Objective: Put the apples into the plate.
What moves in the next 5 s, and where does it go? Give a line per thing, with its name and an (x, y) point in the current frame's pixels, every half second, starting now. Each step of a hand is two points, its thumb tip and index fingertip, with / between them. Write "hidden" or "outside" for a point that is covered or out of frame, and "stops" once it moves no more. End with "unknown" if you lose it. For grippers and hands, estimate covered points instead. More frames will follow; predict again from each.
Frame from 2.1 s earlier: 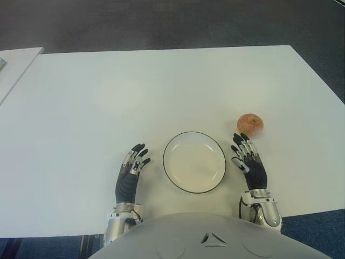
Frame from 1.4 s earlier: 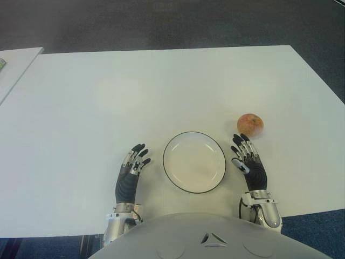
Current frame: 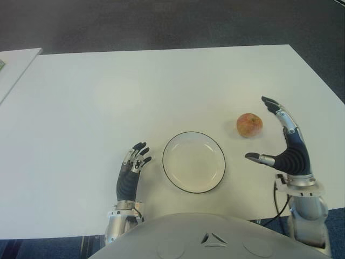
right robot hand: (245, 156)/(262, 97) (243, 143)/(259, 97) (241, 133)/(254, 96) (239, 128)/(252, 96) (236, 130)/(248, 100) (233, 131)/(243, 102) (228, 132)/(239, 104) (225, 133)/(237, 105) (224, 132)/(235, 103) stops

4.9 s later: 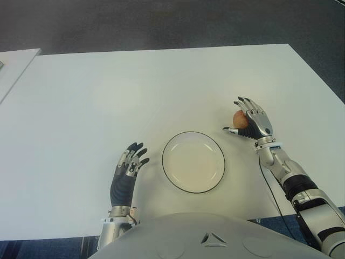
right robot hand: (223, 129)/(234, 102) (223, 129)/(233, 104) (227, 133)/(232, 106) (229, 133)/(233, 108) (231, 135)/(234, 110) (232, 136)/(235, 111) (235, 133)/(238, 109) (234, 127)/(238, 103) (234, 128)/(238, 106) (234, 128)/(238, 108) (233, 129)/(237, 110)

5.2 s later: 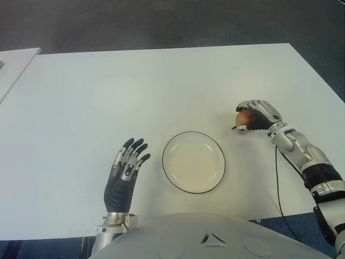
right robot hand: (231, 129)/(236, 111) (229, 131)/(230, 106) (229, 131)/(230, 106) (229, 131)/(230, 106) (229, 131)/(230, 106) (229, 132)/(231, 108) (230, 134)/(234, 113) stops

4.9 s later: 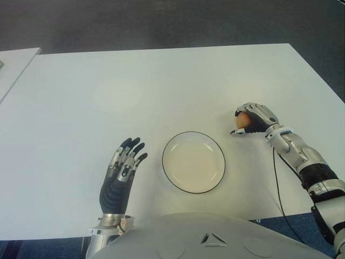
red-yellow apple: (249, 121) (250, 112) (251, 107) (242, 113) (233, 119) (206, 135) (196, 148) (194, 154) (194, 156) (196, 158) (197, 163)
right robot hand: (230, 134)/(236, 116) (231, 127)/(235, 106) (231, 124)/(235, 101) (223, 130)/(226, 107) (215, 137)/(218, 113) (191, 157)/(189, 129) (183, 172)/(178, 142) (184, 179)/(176, 149) (183, 181)/(176, 151) (184, 185)/(176, 152) (185, 189)/(173, 152)

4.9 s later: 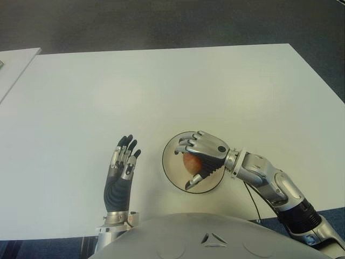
red-yellow apple: (198, 162) (192, 169) (189, 161) (185, 164) (181, 165) (177, 160) (177, 154) (177, 155) (178, 159) (180, 165) (180, 163)
left robot hand: (133, 156)/(126, 136) (134, 156)/(128, 137) (133, 156)/(127, 136) (133, 157)/(126, 138) (133, 158)/(126, 140) (135, 158)/(126, 143) (138, 165)/(130, 148) (141, 160)/(135, 145) (143, 156)/(138, 141) stops
right robot hand: (186, 189)/(175, 154) (183, 186)/(166, 146) (183, 186)/(167, 146) (218, 151)/(203, 124) (250, 128)/(236, 111) (262, 149)/(252, 131) (242, 156)/(238, 135) (235, 158)/(233, 135) (230, 160)/(236, 134) stops

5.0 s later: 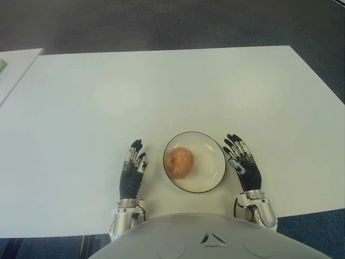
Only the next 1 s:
left robot hand: (145, 155)/(139, 140) (148, 161)/(141, 144) (152, 156)/(144, 139)
right robot hand: (229, 160)/(233, 134) (232, 162)/(237, 137) (239, 158)/(244, 133)

